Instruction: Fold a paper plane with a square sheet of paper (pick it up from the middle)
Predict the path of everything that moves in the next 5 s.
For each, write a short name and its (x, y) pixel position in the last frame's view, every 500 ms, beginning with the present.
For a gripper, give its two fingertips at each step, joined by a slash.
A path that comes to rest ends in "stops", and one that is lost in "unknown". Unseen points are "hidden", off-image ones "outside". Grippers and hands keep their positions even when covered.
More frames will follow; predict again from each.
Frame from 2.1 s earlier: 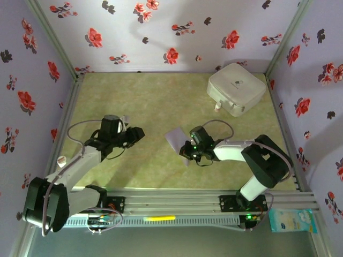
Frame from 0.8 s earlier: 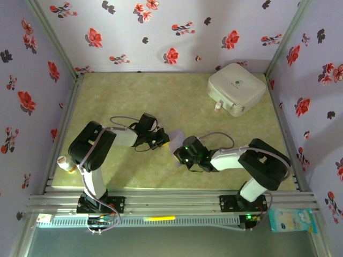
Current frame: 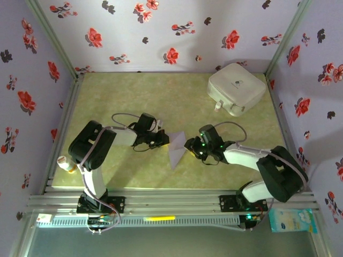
robot's left gripper: (170, 143)/(170, 143) (170, 143)/(170, 143) (170, 143)/(170, 143) (169, 143)/(170, 143) (168, 137)/(170, 136) (171, 144)/(172, 144) (172, 149)/(172, 149) (172, 149)/(172, 149) (169, 148)/(172, 146) (168, 149)/(173, 150) (169, 154)/(176, 158)
robot's right gripper: (186, 146)/(190, 150) (184, 144)/(188, 148) (183, 142)/(186, 146) (183, 142)/(183, 143) (183, 141)/(183, 141) (184, 144)/(184, 145) (183, 145)/(186, 148) (183, 145)/(186, 148) (183, 144)/(183, 145) (183, 140)/(183, 140) (183, 141)/(183, 141)

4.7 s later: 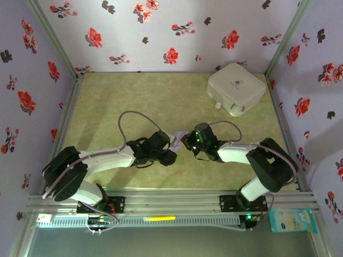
robot's left gripper: (168, 154)/(174, 157) (168, 153)/(175, 158) (169, 153)/(175, 158) (170, 154)/(173, 156) (171, 156)/(171, 156) (174, 158)/(174, 158) (178, 156)/(178, 156) stops
robot's right gripper: (182, 140)/(182, 140) (183, 140)/(183, 140) (183, 140)/(183, 140) (183, 140)/(183, 140) (183, 138)/(185, 141) (197, 136)/(201, 141) (197, 140)/(201, 145) (191, 144)/(194, 146) (187, 145)/(187, 145) (183, 143)/(183, 143) (183, 143)/(183, 143)

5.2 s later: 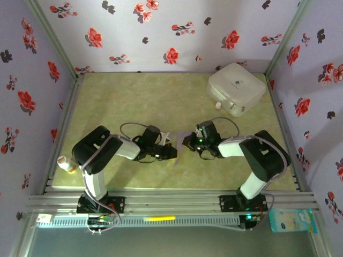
robot's left gripper: (179, 156)/(179, 156) (179, 155)/(179, 155) (179, 156)/(179, 156) (179, 156)/(179, 156) (178, 157)/(178, 157) (175, 160)/(175, 160) (174, 161)/(174, 161) (173, 164)/(173, 164) (169, 166)/(171, 166) (174, 153)/(175, 153) (182, 152)/(182, 152)

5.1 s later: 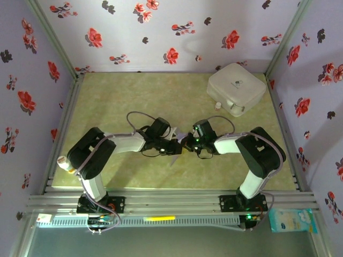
robot's left gripper: (182, 153)/(183, 153) (179, 158)/(180, 158) (174, 164)/(174, 164) (169, 167)/(169, 167) (179, 159)/(180, 159) (173, 169)/(173, 169) (171, 158)/(172, 158) (178, 148)/(178, 148) (181, 147)/(181, 147) (180, 149)/(180, 149) (178, 151)/(178, 151)

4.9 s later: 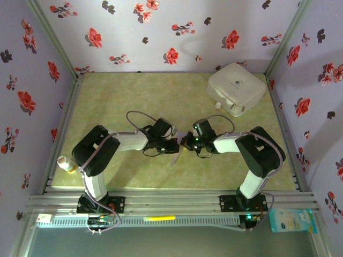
robot's left gripper: (179, 151)/(179, 151) (178, 152)/(178, 152) (176, 157)/(176, 157) (175, 158)/(176, 158) (176, 158)/(176, 158) (176, 157)/(176, 157) (174, 159)/(174, 159) (174, 156)/(174, 156) (184, 153)/(185, 153) (178, 161)/(179, 161) (167, 164)/(168, 164)
robot's right gripper: (181, 144)/(181, 144) (185, 139)/(187, 140) (181, 145)/(181, 145) (181, 148)/(181, 148) (187, 142)/(188, 142) (195, 133)/(196, 133) (187, 144)/(187, 144) stops

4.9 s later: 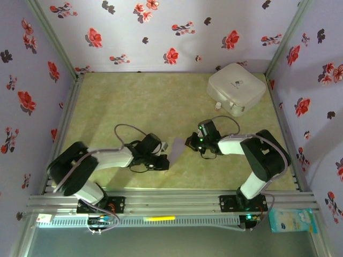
lilac folded paper: (177, 152) (177, 152) (177, 152) (177, 152) (177, 150) (177, 144) (171, 143) (164, 143) (164, 145) stops
robot's left gripper: (169, 167)/(169, 167) (162, 152)/(165, 152) (165, 156)/(168, 156) (167, 159)/(170, 158) (171, 159)/(174, 158) (175, 157)/(175, 157) (165, 147)/(165, 147) (161, 150)/(161, 150) (161, 151)/(161, 151) (160, 153)/(162, 153) (161, 154)/(163, 155)
robot's right gripper: (186, 144)/(187, 144) (185, 135)/(188, 137) (191, 142)/(194, 144) (191, 142)/(194, 144) (190, 143)/(193, 145) (189, 143)/(192, 145) (185, 138)/(188, 140) (169, 138)/(173, 141) (170, 144)/(172, 145) stops

